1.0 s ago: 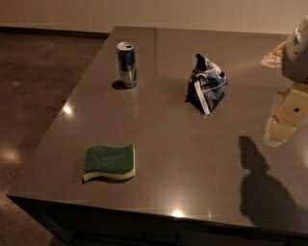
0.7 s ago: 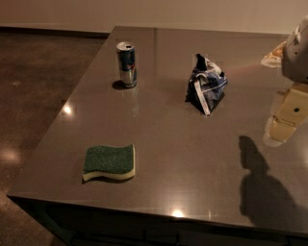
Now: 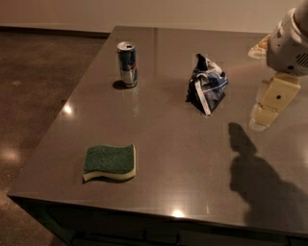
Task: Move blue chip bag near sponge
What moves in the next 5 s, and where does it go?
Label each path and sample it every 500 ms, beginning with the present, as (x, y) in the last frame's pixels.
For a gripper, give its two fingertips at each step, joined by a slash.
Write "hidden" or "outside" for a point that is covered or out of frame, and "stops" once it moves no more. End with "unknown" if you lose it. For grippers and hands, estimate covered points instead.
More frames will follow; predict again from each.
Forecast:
blue chip bag: (207, 85) (207, 85) (207, 85) (207, 85) (207, 85) (207, 86) (205, 89) (198, 94) (187, 103) (172, 120) (165, 134)
robot gripper: (257, 128)/(249, 54) (243, 116)/(234, 52) (231, 107)/(223, 49) (219, 102)/(216, 47) (209, 98)/(211, 50) (205, 91)/(206, 64) (204, 86)/(203, 74) (202, 86)/(201, 79) (194, 93)/(193, 88) (179, 107)/(177, 101) (176, 123)/(168, 99)

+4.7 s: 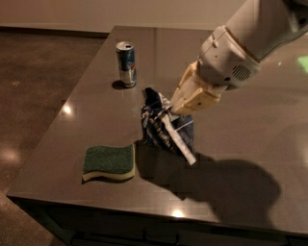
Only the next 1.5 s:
blue chip bag: (167, 126) (164, 137) (161, 148) (159, 155)
robot gripper: (173, 112)/(171, 106) (178, 129)/(166, 95) (182, 145)/(161, 85) (185, 157)/(157, 78)

